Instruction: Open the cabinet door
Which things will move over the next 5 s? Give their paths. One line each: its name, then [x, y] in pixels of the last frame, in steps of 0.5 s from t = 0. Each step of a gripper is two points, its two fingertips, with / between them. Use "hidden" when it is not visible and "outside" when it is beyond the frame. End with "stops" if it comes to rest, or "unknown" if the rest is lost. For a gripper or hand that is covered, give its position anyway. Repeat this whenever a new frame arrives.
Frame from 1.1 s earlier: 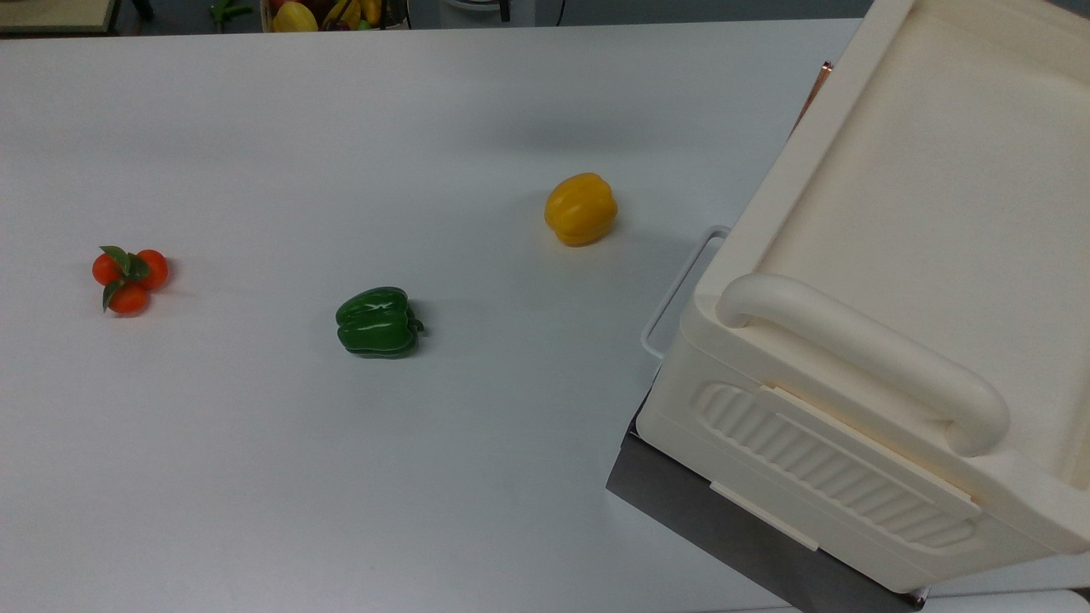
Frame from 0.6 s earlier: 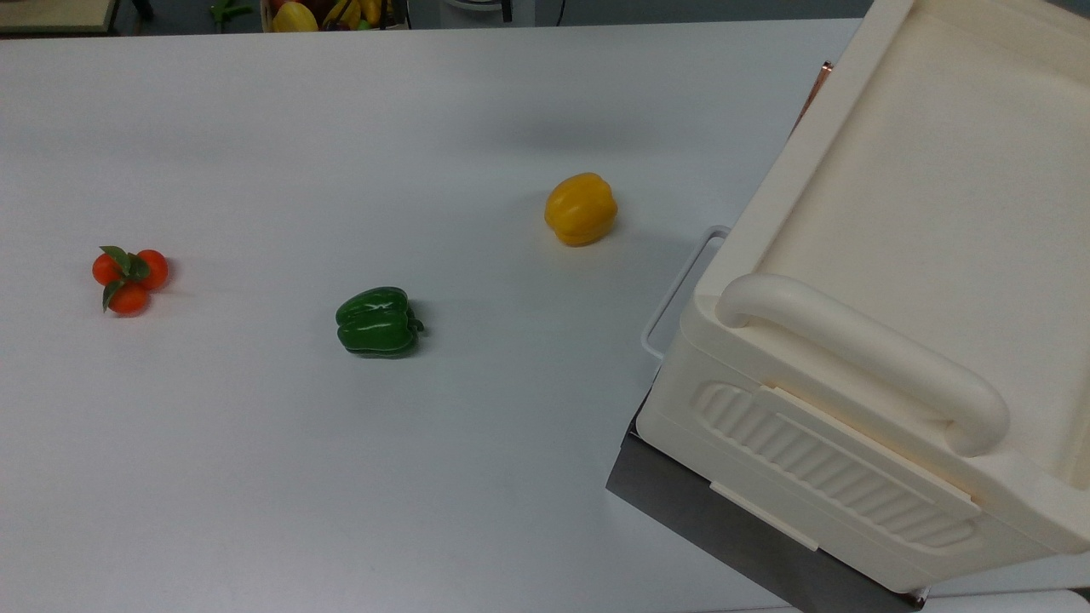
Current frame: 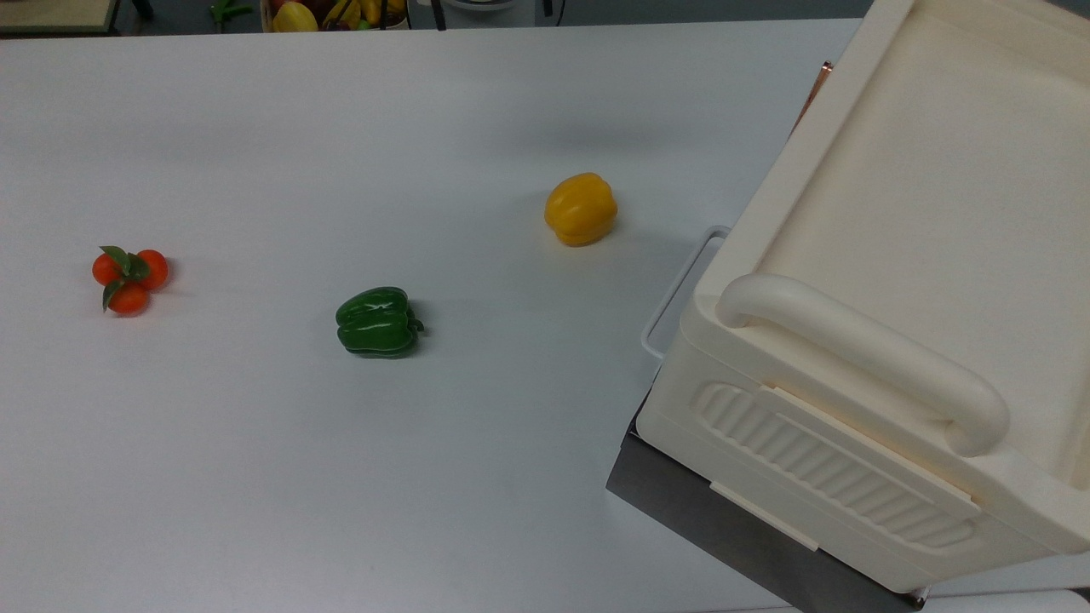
cream cabinet door with copper handle: [775, 187] [775, 187] [775, 187] [775, 187] [775, 187] [775, 187] [775, 187] [775, 187] [775, 187] [770, 185] [741, 176]
gripper: [457, 31]/[553, 18] [512, 41]/outside [612, 25]/outside [710, 32]/[739, 3] [743, 73]/[765, 49] [781, 82]/[798, 63] [803, 86]/[817, 70] [815, 97]/[829, 81] [823, 97]/[836, 83] [818, 95]/[827, 85] [761, 74]/[770, 65]

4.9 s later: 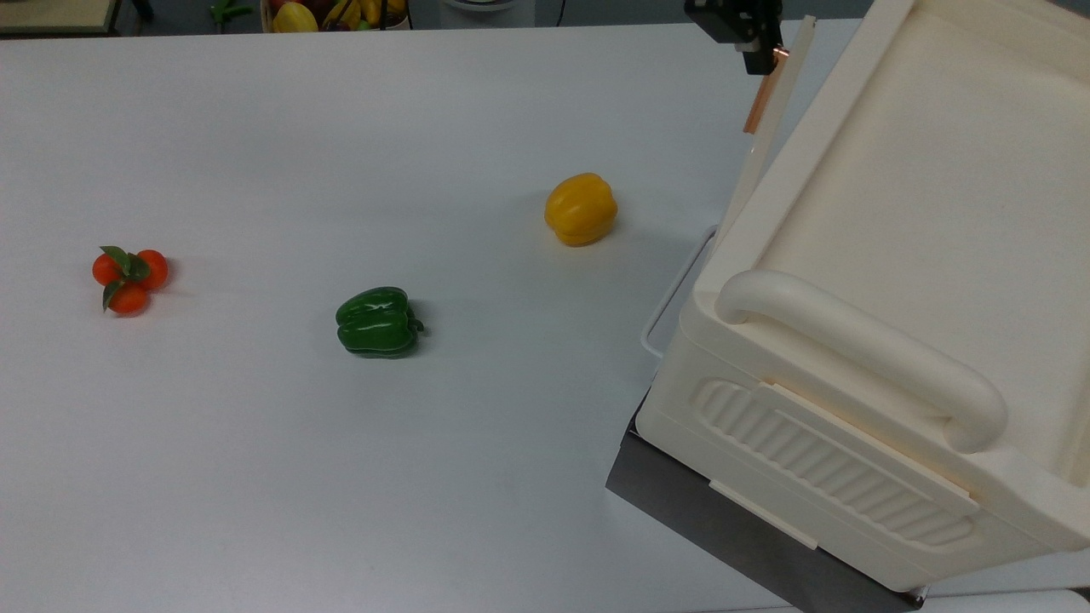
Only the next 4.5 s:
cream cabinet door with copper handle: [746, 177] [717, 172] [686, 174] [643, 186] [599, 204] [564, 228] stops
gripper: [771, 78]/[780, 68] [721, 67]/[730, 58] [661, 61]/[665, 58] [589, 75]/[595, 70] [494, 105]/[501, 101] [423, 146]/[432, 143] [365, 154]/[386, 148] [305, 88]/[388, 61] outside outside

